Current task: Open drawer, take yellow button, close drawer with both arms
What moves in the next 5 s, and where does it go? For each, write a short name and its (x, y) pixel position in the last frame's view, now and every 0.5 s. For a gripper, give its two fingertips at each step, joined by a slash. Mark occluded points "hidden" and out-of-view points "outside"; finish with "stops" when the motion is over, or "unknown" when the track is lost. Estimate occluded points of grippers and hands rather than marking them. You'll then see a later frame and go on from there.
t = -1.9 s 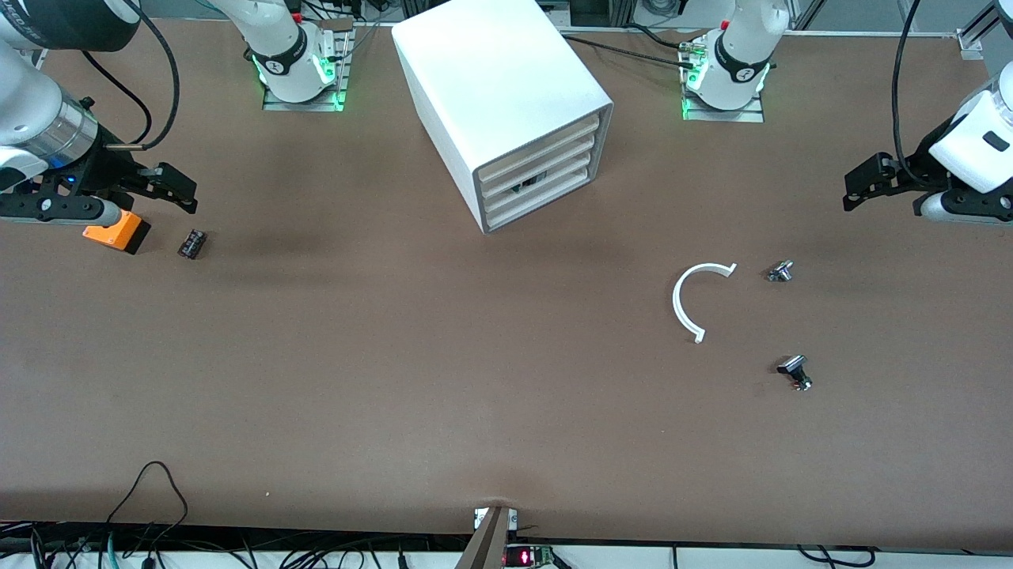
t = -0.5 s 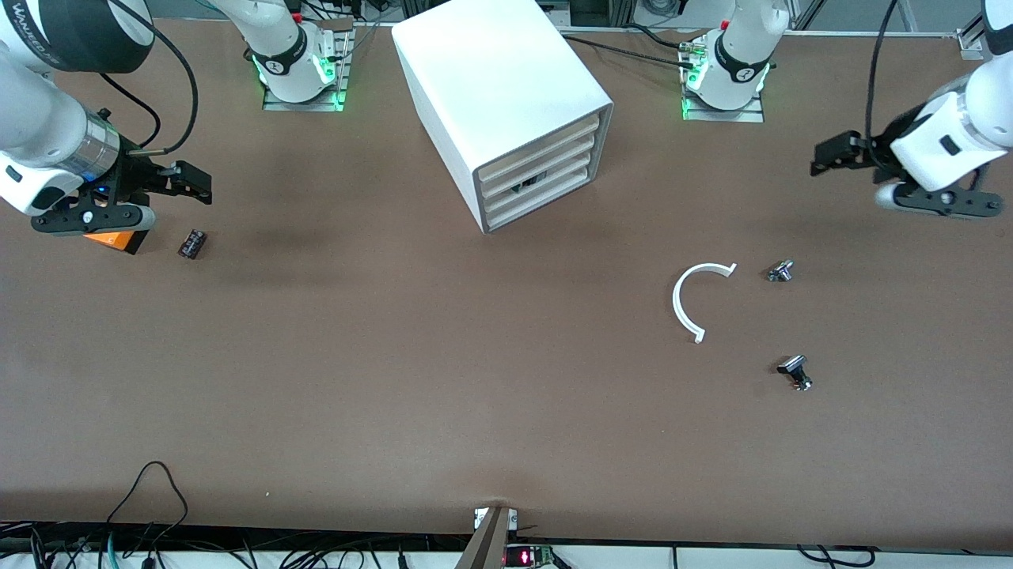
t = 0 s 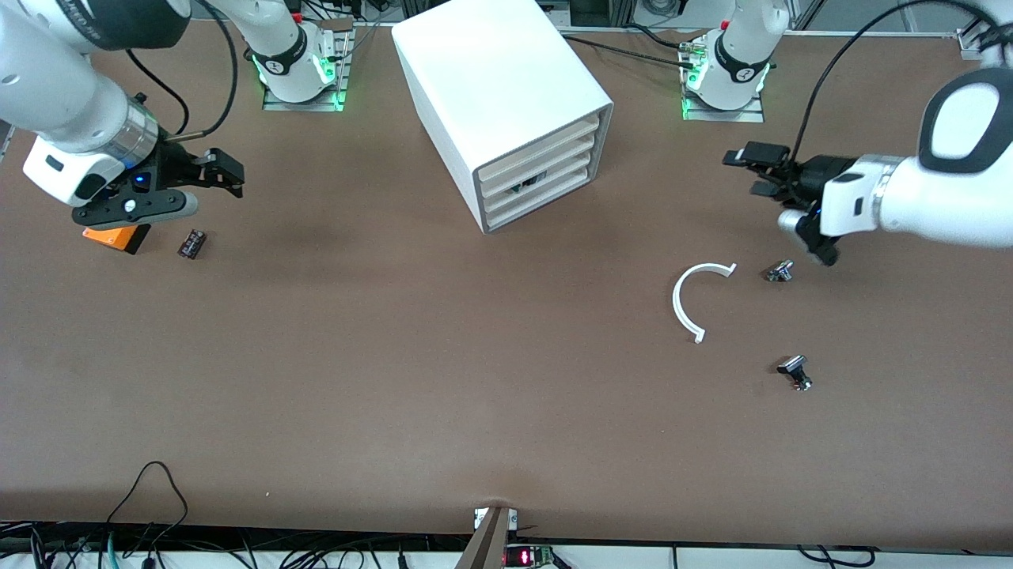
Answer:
white cabinet drawer: (511, 101) (511, 101) (511, 101) (511, 101) (511, 101) (511, 101) (511, 101) (511, 101) (517, 110) (528, 126) (538, 143)
robot's left gripper: (724, 158)/(749, 186) (645, 163)/(650, 191) (600, 152)/(606, 180) (582, 132)/(584, 154) (579, 140)/(580, 144) (580, 141)/(580, 141) (576, 137)/(577, 147) (562, 128)/(565, 149) (555, 129)/(555, 132) (569, 145)/(569, 148) (591, 173)/(591, 176)
robot's right gripper: (178, 203)/(237, 193) (220, 208)/(280, 206) (269, 205)/(327, 212) (331, 203)/(383, 222) (385, 202)/(431, 231) (428, 198)/(469, 232) (444, 195)/(484, 228) (449, 192)/(489, 225) (465, 183)/(505, 216) (473, 190)/(517, 218) (499, 189)/(543, 215)

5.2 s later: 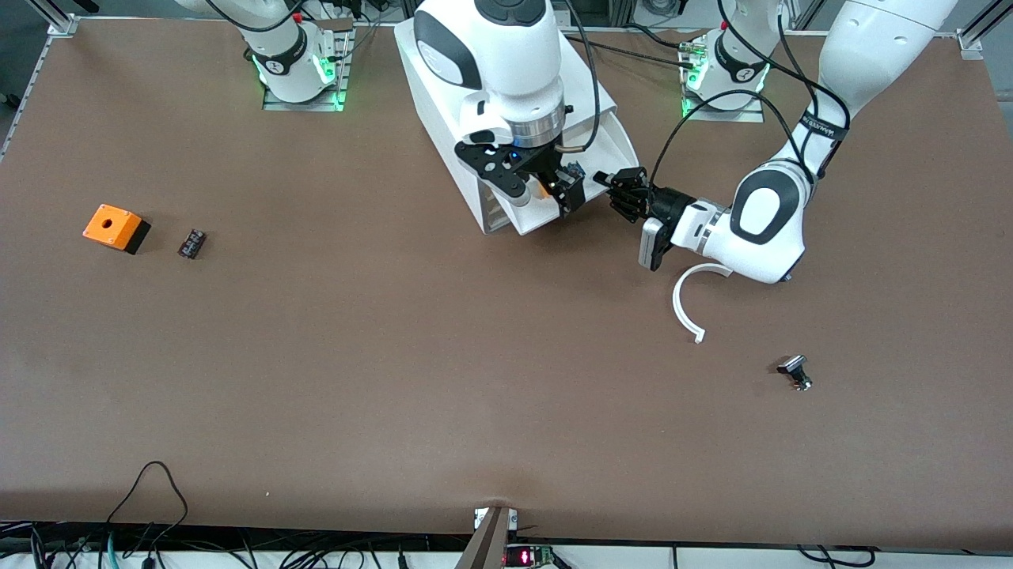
yellow button with black body: (543, 185) (551, 192) (554, 198) (554, 198) (553, 199) (532, 215) (472, 223) (358, 284) (288, 318) (258, 319) (259, 313)
robot's left gripper: (593, 176)/(593, 179) (599, 184)/(600, 187) (613, 184)/(613, 202) (641, 187)/(649, 215) (662, 198)/(684, 222) (667, 207)/(706, 221) (649, 216)/(698, 219) (606, 234)/(655, 224) (584, 240)/(630, 226) (568, 229)/(611, 211) (555, 216)/(597, 196)
robot's right gripper: (526, 183)/(565, 212) (545, 174)/(578, 206) (554, 172)/(584, 205) (558, 176)/(583, 202) (563, 184)/(577, 199) (540, 202)/(556, 217) (456, 206)/(478, 216) (352, 262)/(376, 266) (274, 304)/(297, 303) (250, 306)/(271, 306) (245, 297)/(264, 298)

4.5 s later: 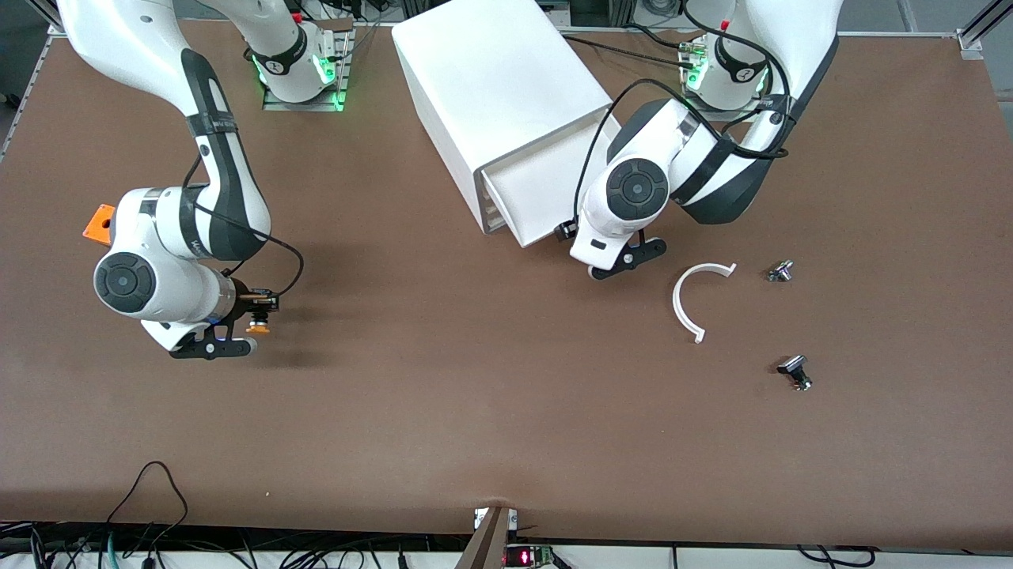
white cabinet drawer: (551, 163) (537, 142) (523, 121) (516, 110) (514, 106) stops
robot's left gripper: (569, 229)/(612, 211) (556, 217)/(598, 197) (538, 198)/(579, 178) (532, 183)/(573, 163) (525, 170)/(567, 151) (525, 167)/(567, 149) (548, 184)/(594, 167) (622, 209)/(677, 204) (727, 227)/(788, 232) (836, 227)/(899, 235) (848, 205)/(916, 214)
robot's right gripper: (250, 306)/(271, 306) (245, 297)/(264, 298) (245, 294)/(266, 296) (230, 294)/(272, 298) (205, 300)/(252, 301) (164, 283)/(215, 282) (118, 244)/(175, 241) (114, 218)/(178, 212) (101, 212)/(165, 209) (104, 215)/(168, 212) (111, 217)/(174, 213)

